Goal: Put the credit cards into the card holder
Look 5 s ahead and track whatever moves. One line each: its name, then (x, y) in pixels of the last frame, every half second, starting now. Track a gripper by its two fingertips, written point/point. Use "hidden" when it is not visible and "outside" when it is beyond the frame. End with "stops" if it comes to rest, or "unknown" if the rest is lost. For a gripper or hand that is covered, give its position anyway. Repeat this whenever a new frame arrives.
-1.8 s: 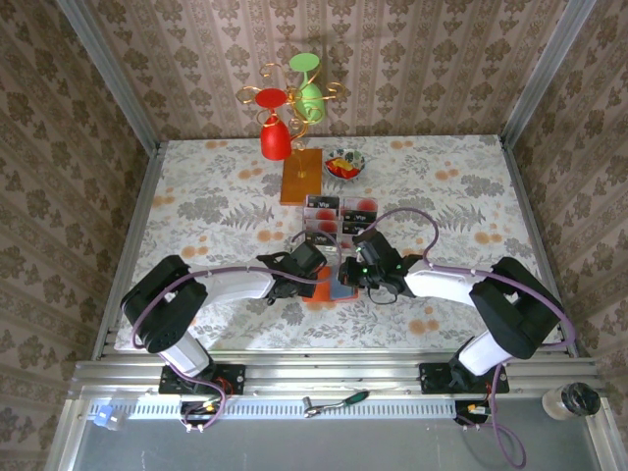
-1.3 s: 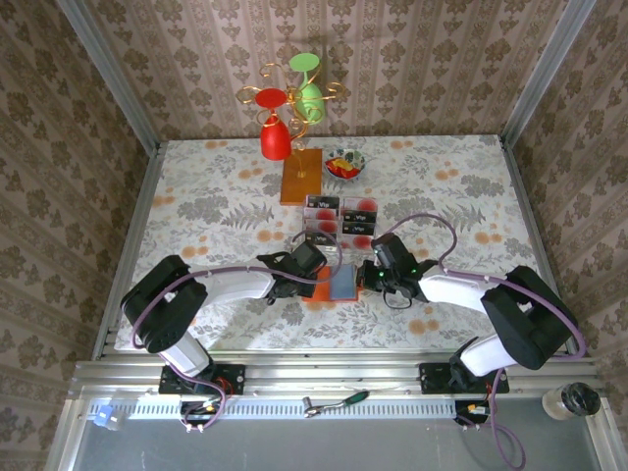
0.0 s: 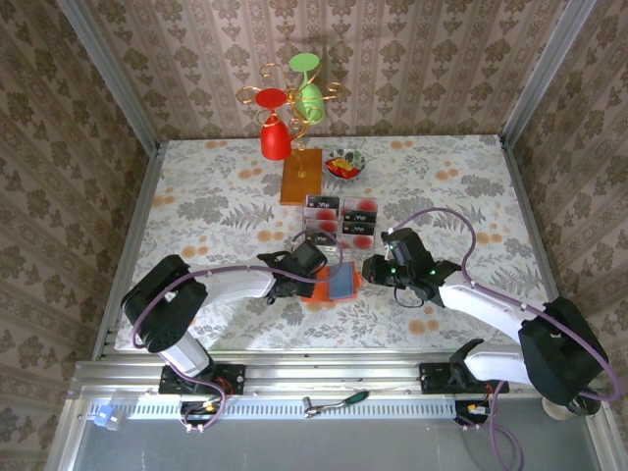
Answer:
robot's right gripper: (364, 268)/(367, 269) (350, 273)/(367, 274) (365, 274)/(365, 274) (365, 279)/(366, 279) (368, 282)/(373, 284) (358, 270)/(362, 271) (349, 275)/(352, 276) (360, 282)/(362, 283) (353, 269)/(355, 269) (331, 281)/(332, 281) (324, 280)/(324, 280)

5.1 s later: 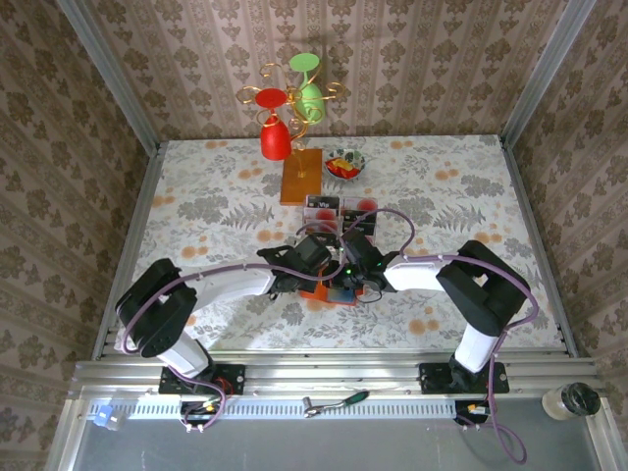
robot's left gripper: (297, 271)/(309, 275) (303, 278)/(313, 280) (302, 280)/(312, 283) (305, 275)/(320, 279) (307, 277)/(324, 281) (312, 276)/(330, 281) (314, 280)/(326, 284) (314, 281)/(326, 285) (314, 281)/(326, 284) (311, 281)/(324, 285) (295, 271)/(309, 274)
robot's right gripper: (323, 280)/(324, 280) (324, 279)/(325, 279) (345, 272)/(346, 272) (345, 276)/(346, 276) (341, 275)/(342, 275) (341, 275)/(341, 275) (337, 274)/(342, 275) (337, 270)/(347, 272) (336, 274)/(345, 277) (332, 275)/(341, 277) (320, 272)/(335, 275)

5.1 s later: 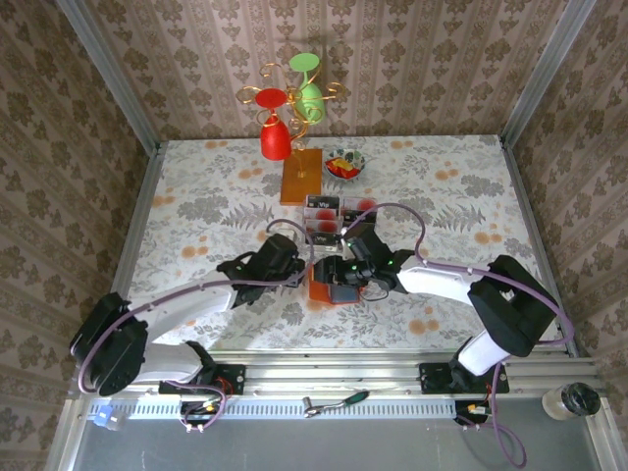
robot's left gripper: (286, 264)/(299, 266) (273, 263)/(286, 264) (275, 266)/(288, 266) (279, 267)/(292, 267) (286, 270)/(300, 271) (289, 275)/(303, 277) stops
robot's right gripper: (315, 275)/(330, 277) (306, 282)/(323, 286) (304, 279)/(319, 283) (313, 286)/(320, 288) (314, 287)/(318, 288) (315, 286)/(319, 288) (329, 279)/(333, 280) (353, 231)/(366, 235) (367, 225)/(387, 228) (369, 228)/(388, 230) (383, 227)/(402, 231)

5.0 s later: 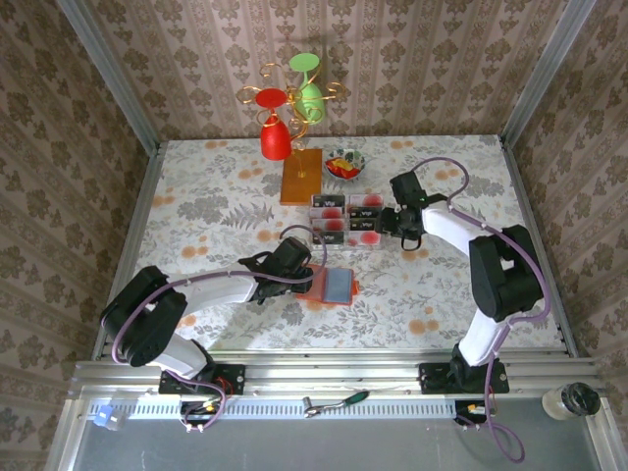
clear stand with cards: (346, 221) (364, 228) (369, 231) stops
black VIP card: (328, 237) (342, 239) (346, 241) (346, 241) (346, 241) (346, 241) (345, 240) (345, 240) (343, 239) (340, 235) (339, 228)
robot's right gripper: (383, 227)/(401, 231) (398, 239)/(416, 244) (390, 236)/(407, 238) (377, 246)/(389, 243) (377, 247)/(387, 244) (378, 247)/(384, 244) (366, 243)/(374, 239) (343, 236)/(353, 231) (346, 237)/(350, 234) (347, 235)/(348, 235) (342, 225)/(342, 224)

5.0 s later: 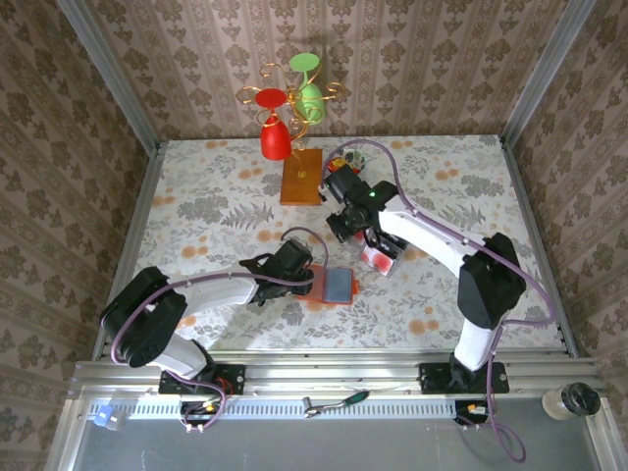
black VIP card: (339, 228) (331, 268) (323, 271) (326, 280) (327, 278) (339, 277) (346, 271) (336, 274) (327, 276) stops
robot's right gripper: (342, 225)/(342, 225) (332, 267)/(333, 267) (324, 271)/(325, 271) (326, 278)/(327, 277) (325, 278)/(326, 278) (338, 266)/(339, 266) (355, 271)/(355, 271) (337, 270)/(338, 270) (333, 273)/(333, 273) stops

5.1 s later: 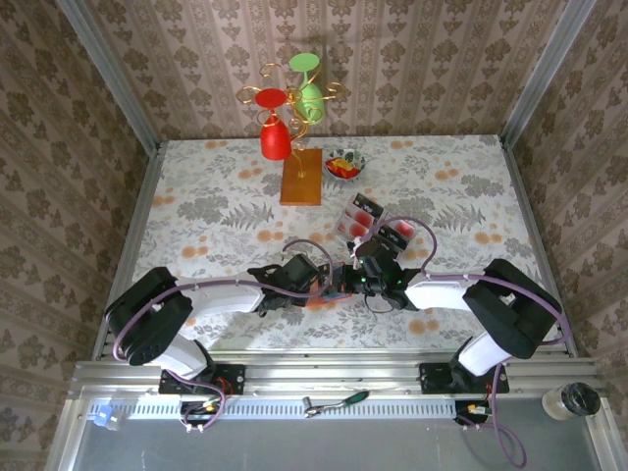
black VIP card: (326, 280) (326, 282) (326, 282) (326, 284) (326, 284) (326, 284) (324, 285) (321, 286) (321, 286) (316, 286) (313, 286)
robot's left gripper: (287, 285)/(301, 288) (287, 285)/(301, 288) (287, 284)/(301, 287) (284, 280)/(299, 283) (283, 280)/(298, 283) (284, 280)/(298, 282) (284, 280)/(298, 282) (284, 280)/(298, 282) (285, 278)/(299, 281) (285, 278)/(300, 280) (281, 272)/(295, 274)
robot's right gripper: (332, 278)/(333, 278) (330, 279)/(331, 279) (331, 280)/(331, 280) (332, 281)/(332, 281) (333, 282)/(333, 283) (333, 284)/(334, 284) (331, 284)/(332, 284) (326, 283)/(328, 283) (331, 275)/(331, 275) (324, 282)/(325, 282) (319, 283)/(319, 283)

